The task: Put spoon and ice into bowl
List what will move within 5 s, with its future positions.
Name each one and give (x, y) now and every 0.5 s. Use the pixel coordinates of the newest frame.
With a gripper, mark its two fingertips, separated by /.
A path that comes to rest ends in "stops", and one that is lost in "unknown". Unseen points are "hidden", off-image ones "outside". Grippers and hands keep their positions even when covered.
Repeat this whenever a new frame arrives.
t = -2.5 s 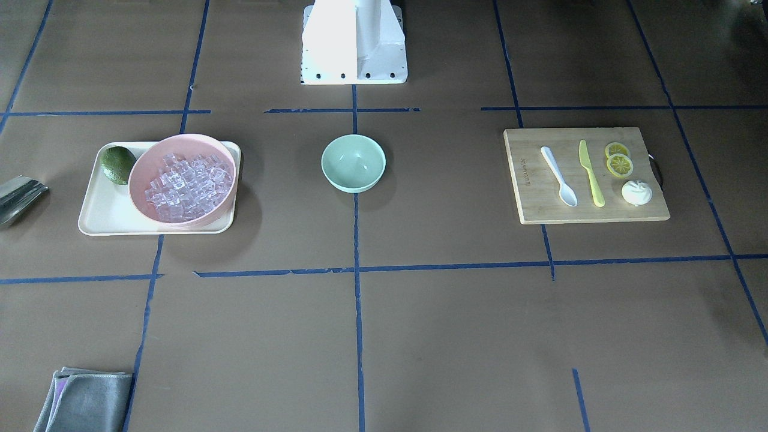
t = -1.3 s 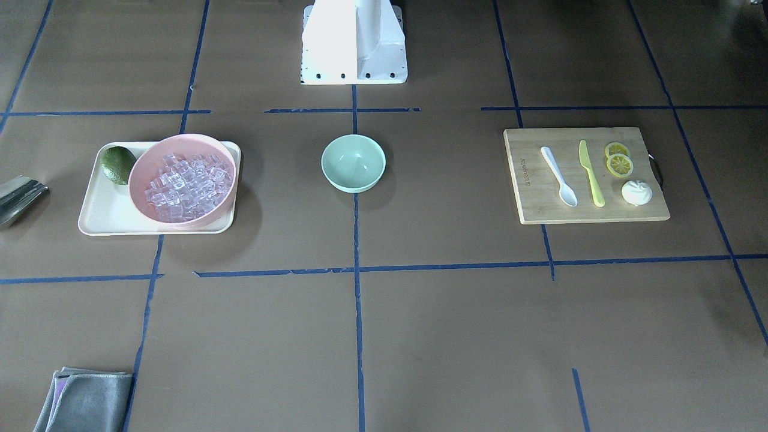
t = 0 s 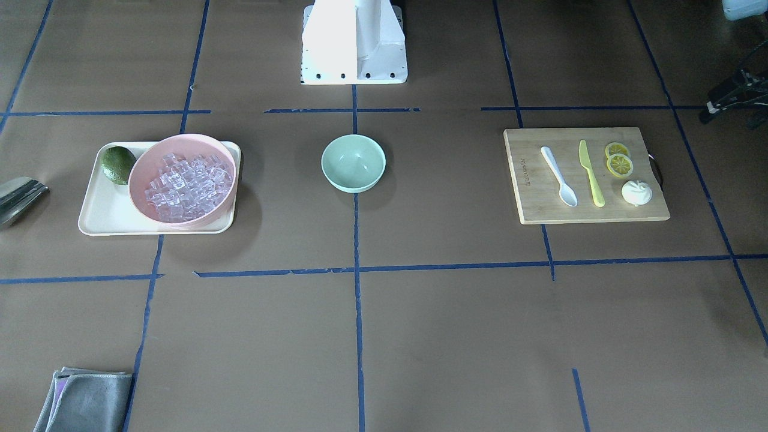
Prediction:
white plastic spoon: (559, 176) (559, 176) (559, 176) (559, 176) (559, 176) (558, 176) (556, 176) (556, 176) (538, 166) (481, 149) (417, 138)
robot's left gripper: (743, 121)/(701, 116) (664, 127)/(624, 130) (610, 155)/(575, 161) (583, 163)/(549, 168) (574, 170)/(542, 175) (568, 172)/(543, 175) (564, 171)/(545, 174) (556, 172)/(550, 173) (544, 159)/(538, 160) (489, 147)/(482, 148) (407, 119)/(399, 120)

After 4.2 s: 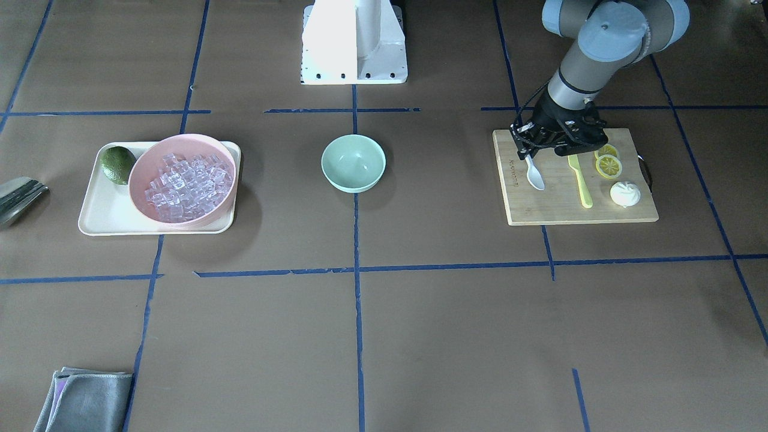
white plastic spoon: (528, 161) (449, 140) (398, 139) (359, 142) (353, 154) stops
robot's left gripper: (528, 154)/(522, 155) (453, 134)/(446, 136) (384, 122)/(377, 123) (362, 133)/(355, 135) (363, 133)/(349, 135) (388, 129)/(346, 133) (465, 130)/(420, 131) (541, 128)/(493, 125) (570, 123)/(522, 120) stops
robot's right gripper: outside outside outside outside outside (9, 155)/outside (97, 159)/(44, 165) (169, 163)/(118, 170) (185, 167)/(136, 173) (195, 170)/(153, 175) (193, 173)/(159, 179)

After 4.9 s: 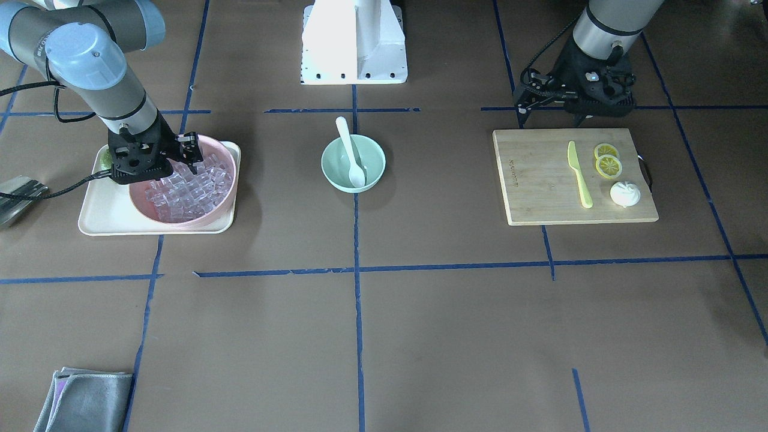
clear ice cube: (176, 180) (176, 180) (176, 180) (181, 177) (191, 171) (201, 165) (295, 159) (344, 157) (354, 162) (362, 167) (362, 167)
robot's left gripper: (572, 121)/(524, 117) (572, 119)/(524, 116) (574, 116)/(526, 112) (575, 114)/(526, 111) (574, 112)/(526, 108) (588, 111)/(539, 107) (652, 109)/(602, 105) (718, 100)/(665, 96) (738, 94)/(685, 89) (765, 95)/(713, 91) outside/(731, 93)
robot's right gripper: (194, 173)/(158, 179) (190, 175)/(158, 181) (189, 177)/(158, 183) (187, 178)/(164, 183) (179, 178)/(167, 180) (211, 167)/(198, 169) (302, 158)/(290, 160) (356, 154)/(344, 156) (366, 150)/(347, 152) (367, 147)/(321, 152) (238, 161)/(180, 170)

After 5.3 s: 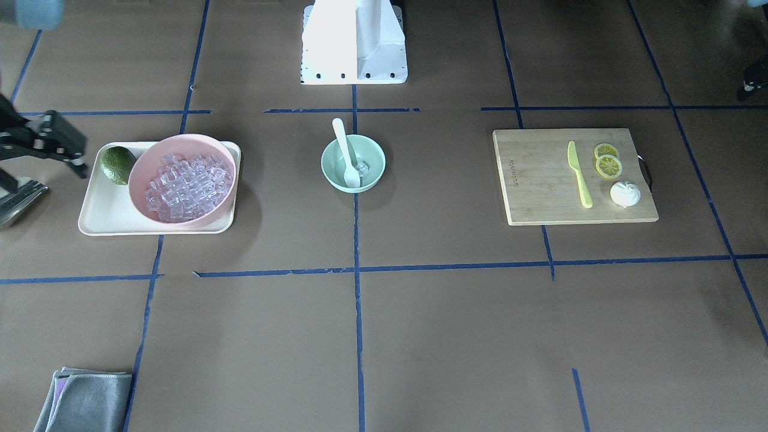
robot's left gripper: outside/(738, 92) outside/(740, 92) outside/(740, 92) outside/(740, 92) outside/(740, 93) outside/(752, 102) outside outside stops
robot's right gripper: (88, 174)/(22, 188) outside outside outside outside outside outside stops

